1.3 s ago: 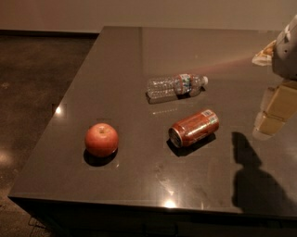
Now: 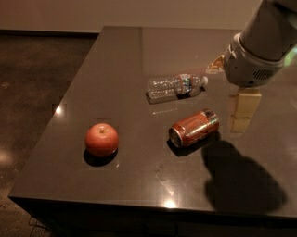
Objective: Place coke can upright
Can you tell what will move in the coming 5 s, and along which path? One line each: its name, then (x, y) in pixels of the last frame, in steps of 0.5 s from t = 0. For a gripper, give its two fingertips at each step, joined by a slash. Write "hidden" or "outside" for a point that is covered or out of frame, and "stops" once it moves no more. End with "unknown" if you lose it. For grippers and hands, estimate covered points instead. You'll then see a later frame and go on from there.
red coke can: (194, 129) (194, 129) (194, 129) (194, 129) (195, 131) (200, 124) (203, 111) (198, 107) (192, 108) (187, 112) (181, 116)
robot gripper: (208, 70)/(236, 133) (195, 82)/(230, 142) (181, 94)/(225, 150) (178, 103)/(216, 152) (184, 118)/(201, 145) (189, 111)/(203, 137) (193, 95)/(204, 124) (192, 88)/(198, 121) (189, 90)/(192, 122) (185, 95)/(185, 125) (181, 100)/(179, 127)

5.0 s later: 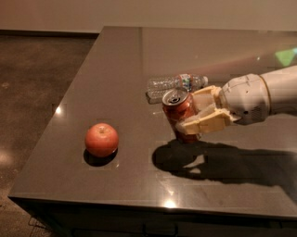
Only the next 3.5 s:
red coke can: (181, 116) (179, 118) (177, 119) (176, 119) (175, 119) (174, 119) (173, 118) (172, 121)
robot gripper: (181, 100)/(179, 127) (180, 104)/(175, 128) (178, 106)/(172, 129) (177, 108)/(170, 129) (176, 109)/(170, 129) (176, 109)/(169, 130) (175, 108)/(168, 129) (176, 99)/(169, 139)

